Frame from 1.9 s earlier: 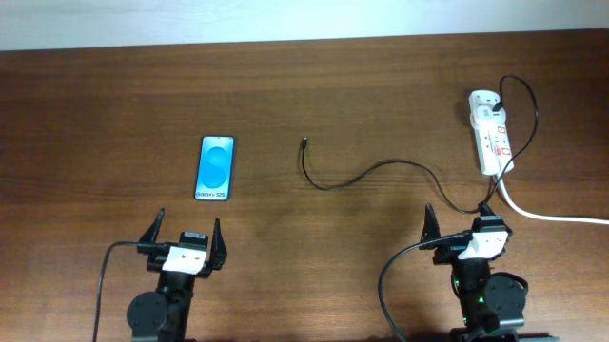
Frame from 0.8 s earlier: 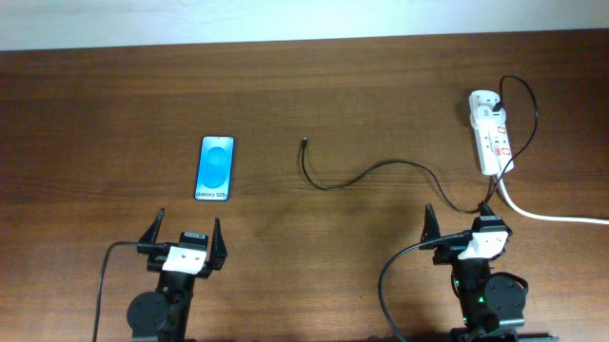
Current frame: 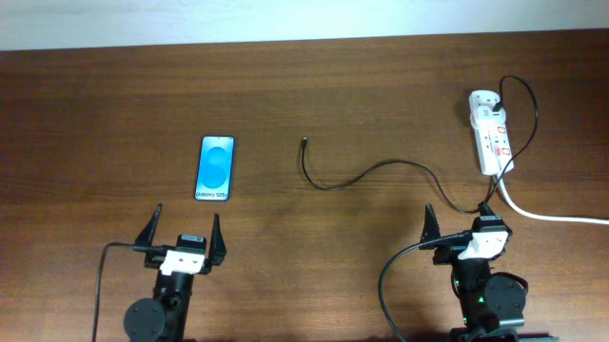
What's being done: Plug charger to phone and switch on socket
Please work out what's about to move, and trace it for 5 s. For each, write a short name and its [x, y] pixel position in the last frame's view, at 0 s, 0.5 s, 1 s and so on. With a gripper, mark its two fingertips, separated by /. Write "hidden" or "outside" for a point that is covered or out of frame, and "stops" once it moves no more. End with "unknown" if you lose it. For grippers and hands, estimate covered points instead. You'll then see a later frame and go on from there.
blue-screen smartphone: [215, 168] [215, 168] [215, 168] [215, 168] [215, 168] [215, 168] [216, 168] [217, 168] [221, 157] [228, 138] [240, 129]
robot's left gripper: [162, 207]/[215, 215] [167, 199]/[220, 213] [188, 126]/[233, 147] [206, 131]/[243, 138] [190, 151]/[232, 148] [196, 162]/[237, 165] [197, 167]/[237, 170] [196, 170]/[237, 170] [204, 169]/[234, 169] [204, 138]/[236, 136] [221, 133]/[251, 121]

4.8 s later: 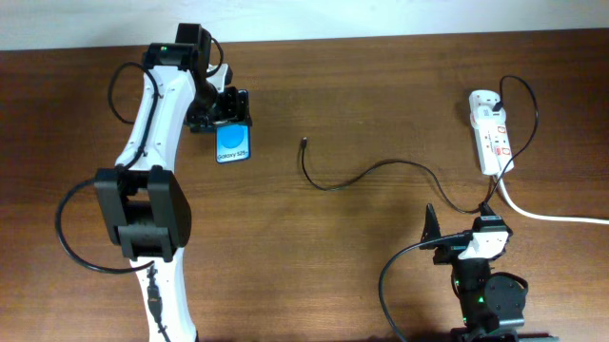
blue-screen smartphone: [232, 126] [252, 133] [251, 138] [237, 142] [223, 147] [234, 148] [271, 152] [295, 157] [303, 157] [322, 152] [342, 146]
robot's left gripper: [219, 130]/[250, 123] [243, 145]/[267, 121] [283, 141]/[293, 104] [284, 137]/[294, 100] [218, 161]/[239, 135] [215, 159]/[236, 133] [269, 166]/[287, 138] [290, 171]/[308, 143] [297, 173]/[316, 146] [295, 174]/[316, 144] [286, 152]/[317, 120]
robot's right gripper: [430, 205]/[480, 203] [430, 205]/[480, 203] [430, 205]/[480, 203] [419, 208]/[465, 203] [407, 182]/[450, 184] [372, 140]/[400, 152] [310, 148]/[329, 162] [306, 158]/[321, 169] [314, 159]/[314, 160] [316, 160]/[317, 160] [348, 145]/[348, 146]

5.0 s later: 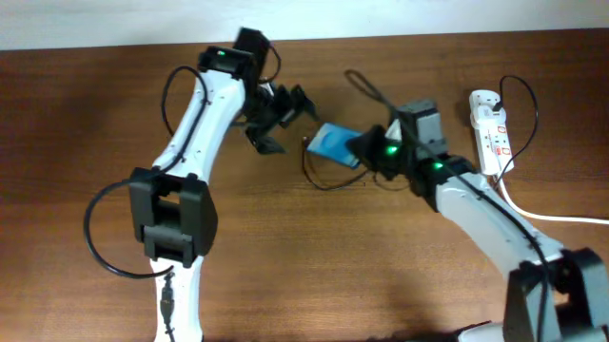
blue-screen smartphone: [342, 146] [341, 119] [340, 91] [342, 72] [347, 67] [336, 66] [280, 62] [237, 77] [218, 93] [220, 94] [230, 94]
robot's left gripper: [286, 152]/[317, 120] [311, 89]/[326, 53] [333, 60]/[339, 34] [341, 54]/[345, 42] [347, 49]/[348, 47] [338, 48]/[338, 47] [281, 39]/[282, 38] [216, 57]/[216, 56] [218, 74]/[218, 73] [219, 74]/[219, 73] [226, 75]/[226, 74]
robot's right gripper: [348, 145]/[348, 146] [376, 86]/[376, 87] [345, 82]/[344, 83] [349, 78]/[349, 79] [352, 75]/[352, 76] [354, 67]/[350, 92] [380, 111]/[403, 141] [312, 113]/[333, 120] [296, 149]/[306, 151] [299, 148]/[307, 149] [303, 151]/[303, 151]

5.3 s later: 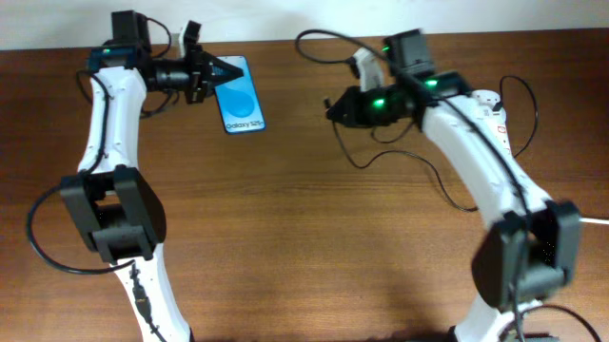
blue-screen smartphone: [239, 94] [259, 95] [279, 91] [295, 90] [300, 91] [303, 92] [303, 92] [302, 91] [306, 93] stops
black charger cable: [435, 161] [458, 168] [423, 169] stops
robot's left gripper: [241, 74]/[241, 73] [266, 72]/[266, 71] [287, 70]/[287, 69] [301, 67]/[302, 66] [308, 70]/[308, 69] [311, 71]/[311, 70] [311, 71]/[311, 70] [310, 70]/[310, 69] [313, 71]/[313, 70] [316, 72]/[317, 71] [318, 76]/[318, 76]
robot's right gripper: [328, 115]/[329, 115] [379, 143]/[379, 143] [313, 163]/[313, 163] [303, 158]/[303, 158] [303, 156]/[303, 156] [303, 155]/[304, 155] stops

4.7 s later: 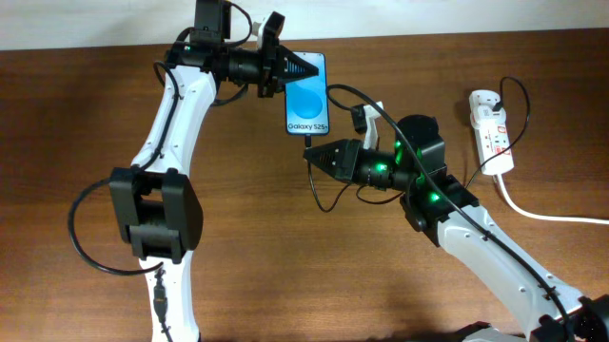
blue-screen smartphone: [306, 93] [306, 95] [306, 97] [296, 99] [282, 112] [276, 127] [273, 140] [273, 149] stops
black charger cable: [421, 166] [421, 167] [421, 168] [415, 171] [403, 176] [402, 178] stops
robot's left gripper: [317, 73]/[317, 72] [318, 77]/[318, 76] [318, 77]/[318, 76] [308, 73]/[308, 72] [294, 91]/[295, 91] [286, 121]/[287, 120] [280, 130]/[281, 129] [272, 138]/[280, 135] [255, 140]/[273, 134] [226, 126]/[251, 122] [175, 71]/[227, 62]
robot's right gripper: [308, 153]/[308, 153] [307, 155]/[307, 155] [307, 155]/[307, 155] [317, 138]/[324, 141] [351, 144]/[364, 149] [371, 148]/[394, 155] [376, 147]/[401, 153] [377, 147]/[401, 153] [377, 147]/[401, 153] [377, 148]/[401, 154] [458, 124]/[488, 134]

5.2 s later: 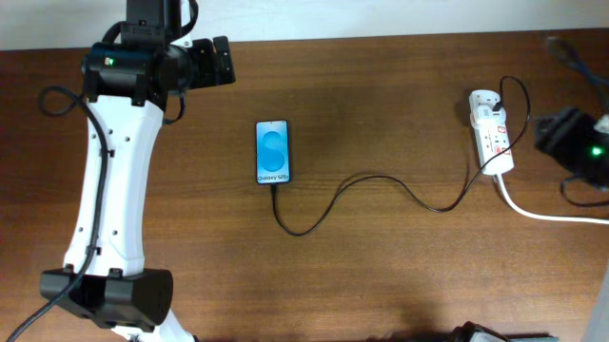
robot's right gripper: [540, 124]/[568, 143] [594, 113]/outside [554, 108]/[575, 125] [527, 123]/[547, 138] [508, 125]/[528, 139] [505, 124]/[526, 137] [501, 127]/[521, 141] [499, 130]/[518, 145] [535, 128]/[555, 146] [579, 68]/outside [458, 93]/[513, 90]

